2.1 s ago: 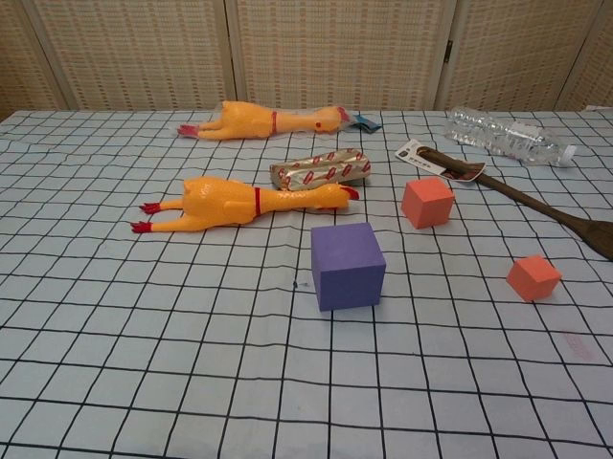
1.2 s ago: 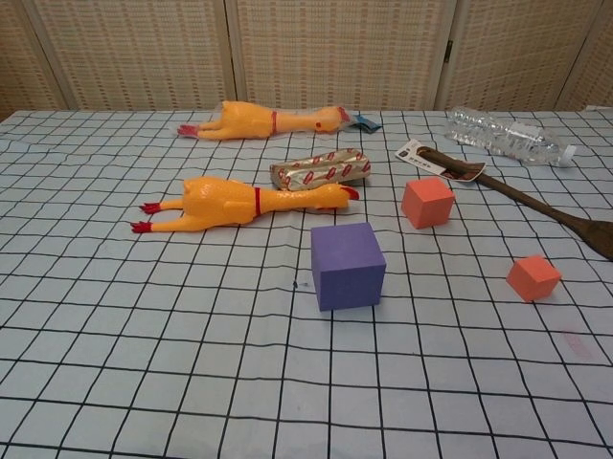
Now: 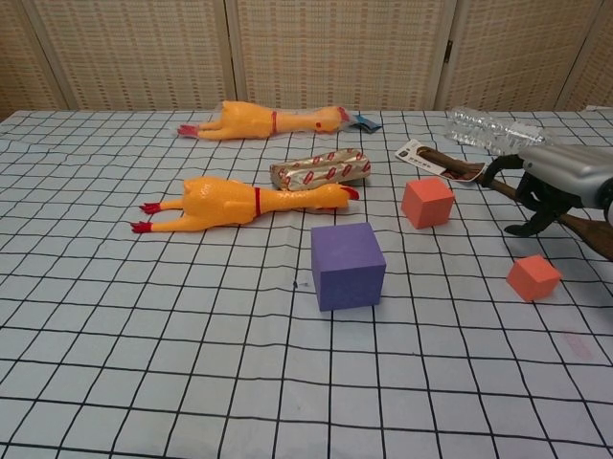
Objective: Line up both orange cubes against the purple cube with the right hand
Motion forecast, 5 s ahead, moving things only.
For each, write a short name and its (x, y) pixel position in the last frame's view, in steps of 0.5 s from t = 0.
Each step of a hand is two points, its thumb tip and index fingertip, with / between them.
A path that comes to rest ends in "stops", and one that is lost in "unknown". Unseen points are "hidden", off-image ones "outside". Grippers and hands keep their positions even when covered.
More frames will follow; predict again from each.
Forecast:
medium orange cube: (427, 203) (427, 203) (427, 203) (427, 207) (425, 213) (424, 220) (422, 247) (415, 256) (414, 257) stops
right robot hand: (506, 229)/(484, 186) (470, 225)/(456, 184) (449, 225)/(442, 182) (441, 230)/(439, 186) (439, 236)/(436, 192) (438, 242)/(433, 195) (438, 270)/(430, 222) (427, 282)/(422, 232) (426, 283)/(421, 232) (429, 282)/(418, 232) (426, 284)/(414, 233)

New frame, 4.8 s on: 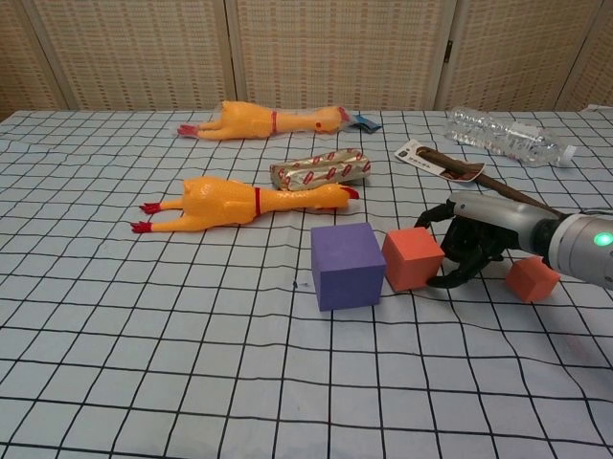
medium orange cube: (413, 259) (410, 263) (407, 261) (409, 262) (410, 263) (410, 263) (410, 263) (406, 264) (404, 263) (402, 263) (398, 264)
right robot hand: (427, 282)/(416, 231) (423, 287)/(412, 235) (428, 280)/(415, 233) (458, 275)/(430, 229) (472, 257)/(443, 242) (465, 248)/(442, 259) (461, 256)/(439, 266) (454, 262)/(433, 268) (450, 263)/(429, 266) (445, 263)/(425, 262) (441, 262)/(421, 263)

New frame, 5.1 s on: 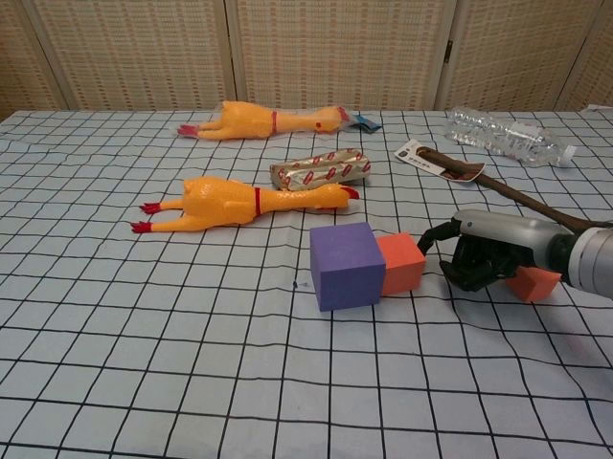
small orange cube: (533, 279) (533, 279) (533, 279) (533, 279) (536, 279) (532, 275) (529, 273) (531, 273) (534, 275) (534, 277) (494, 271)
right robot hand: (441, 262)/(420, 263) (434, 270)/(415, 266) (443, 253)/(416, 251) (501, 265)/(476, 240) (523, 273)/(501, 255) (525, 277)/(500, 250) (542, 280)/(515, 247) (542, 293)/(513, 258) (546, 288)/(521, 256) (542, 288)/(525, 258) (501, 281)/(489, 251)

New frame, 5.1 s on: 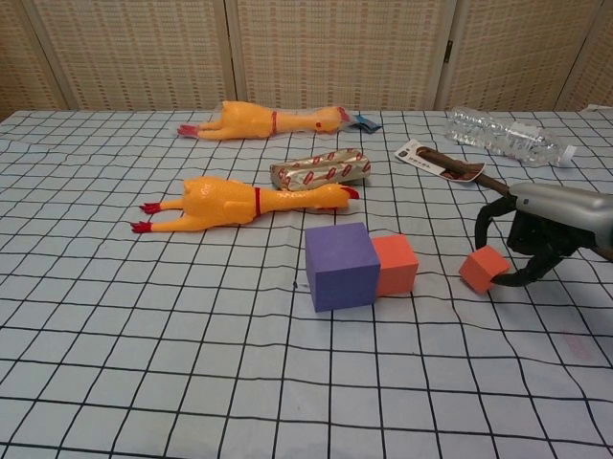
small orange cube: (484, 270) (447, 265) (442, 259) (432, 256) stops
right robot hand: (491, 279)/(480, 250) (448, 274)/(441, 247) (443, 271)/(435, 242) (431, 266)/(426, 238) (429, 270)/(423, 242) (443, 269)/(426, 228) (465, 250)/(447, 231) (478, 238)/(464, 248) (484, 238)/(469, 259) (485, 242)/(467, 261) (479, 247)/(460, 265)

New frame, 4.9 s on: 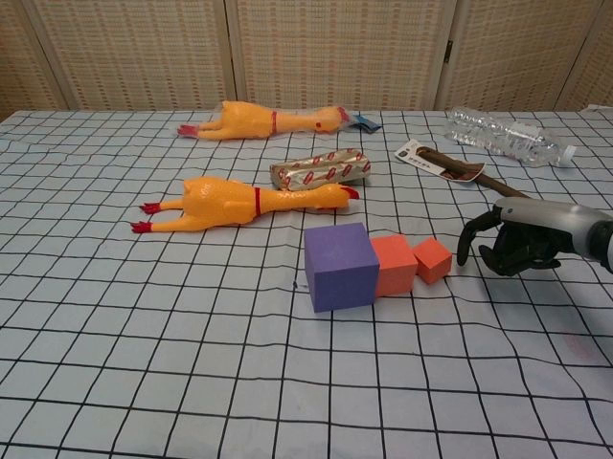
small orange cube: (432, 261) (432, 261) (429, 262) (428, 263) (422, 263) (420, 265) (417, 267) (413, 269) stops
right robot hand: (479, 246)/(461, 265) (478, 251)/(455, 266) (473, 251)/(447, 263) (471, 255)/(446, 267) (466, 252)/(442, 265) (464, 256)/(439, 268) (461, 256)/(436, 269) (457, 258)/(432, 271) (501, 241)/(480, 232) outside outside

